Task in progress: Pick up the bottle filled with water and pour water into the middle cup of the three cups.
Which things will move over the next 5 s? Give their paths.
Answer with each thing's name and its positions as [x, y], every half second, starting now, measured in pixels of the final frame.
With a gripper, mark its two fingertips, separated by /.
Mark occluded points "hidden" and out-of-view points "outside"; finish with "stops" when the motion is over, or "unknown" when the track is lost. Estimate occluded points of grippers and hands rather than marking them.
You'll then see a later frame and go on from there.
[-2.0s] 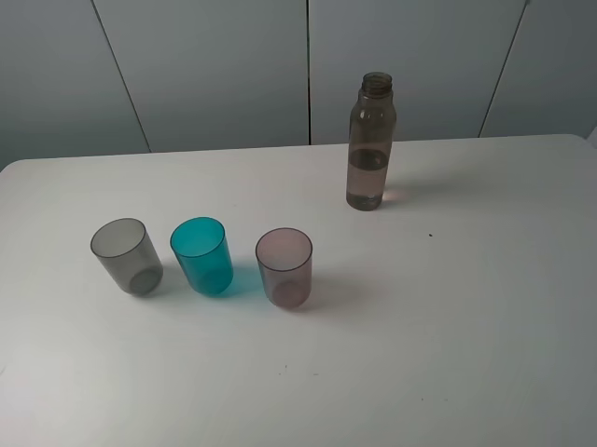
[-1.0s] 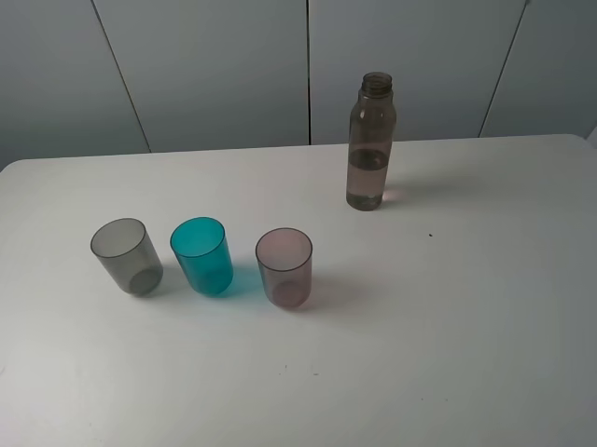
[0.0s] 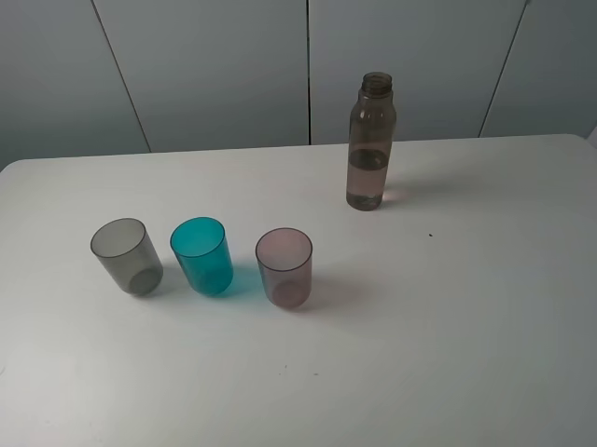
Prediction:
black robot gripper: outside outside outside [437, 101]/[437, 91] [393, 156]/[393, 147] [377, 173]/[376, 160] [361, 190]/[359, 172] [346, 186]/[340, 168] [339, 179]/[333, 161] [336, 173]/[330, 154] [335, 173]/[329, 154]

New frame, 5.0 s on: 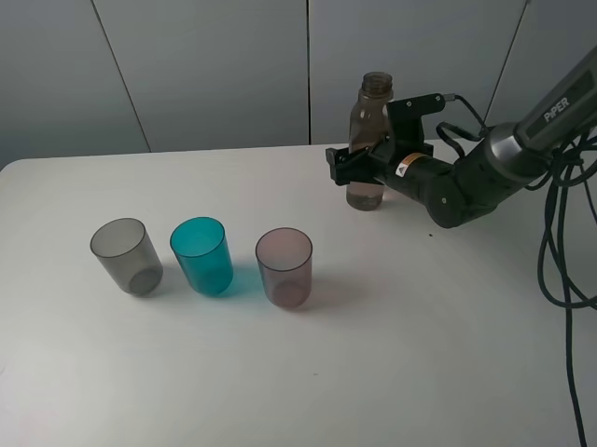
translucent brown bottle: [370, 142] [366, 141] [353, 131] [317, 87] [265, 86] [235, 108] [235, 117] [234, 125] stops
black robot gripper: [335, 173]/[329, 154] [332, 171]/[337, 150] [321, 164]/[323, 142] [288, 133]/[285, 105] [243, 141]/[235, 108] [233, 154]/[219, 133] [234, 153]/[225, 123] [235, 152]/[231, 113] [240, 151]/[233, 109] [247, 149]/[233, 108] [250, 148]/[232, 106]

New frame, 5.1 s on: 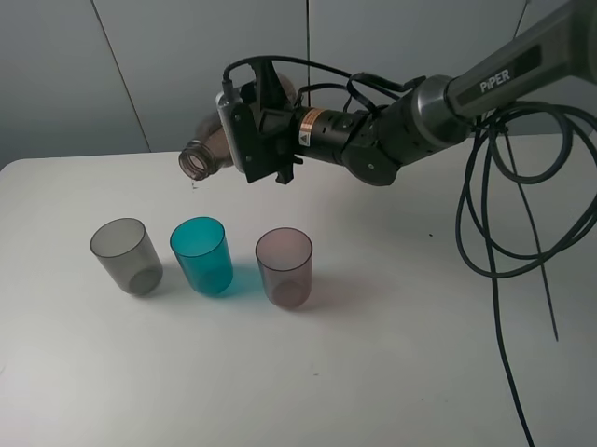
translucent brown bottle: [238, 127] [231, 129] [232, 130] [234, 127] [235, 125] [234, 122] [227, 125] [222, 129] [217, 133] [247, 112] [317, 103]
black robot gripper: [250, 148]/[231, 106] [243, 152]/[222, 109] [245, 150]/[219, 109] [247, 145]/[215, 104] [248, 141]/[211, 98] [248, 137]/[208, 95] [240, 130]/[197, 100] [234, 128]/[190, 107] [227, 146]/[202, 110] [246, 156]/[233, 115] [302, 153]/[288, 125]

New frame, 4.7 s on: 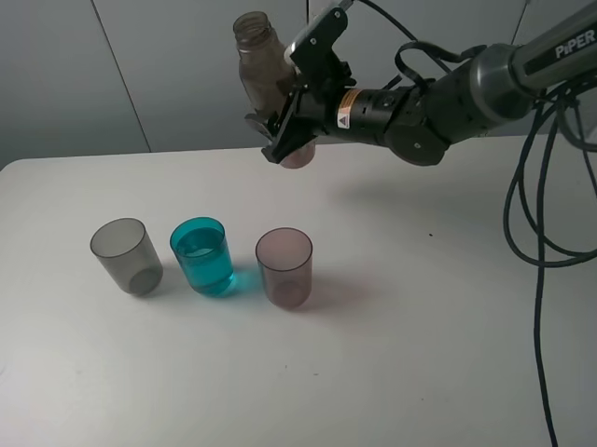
translucent brown bottle: [275, 91] [350, 113] [369, 131] [371, 139] [372, 145] stops
black robot gripper: [266, 152]/[248, 118] [330, 154]/[319, 131] [343, 161]/[339, 142] [343, 167]/[341, 148] [348, 173]/[336, 153] [383, 166]/[374, 150] [413, 158]/[409, 147] outside outside outside outside

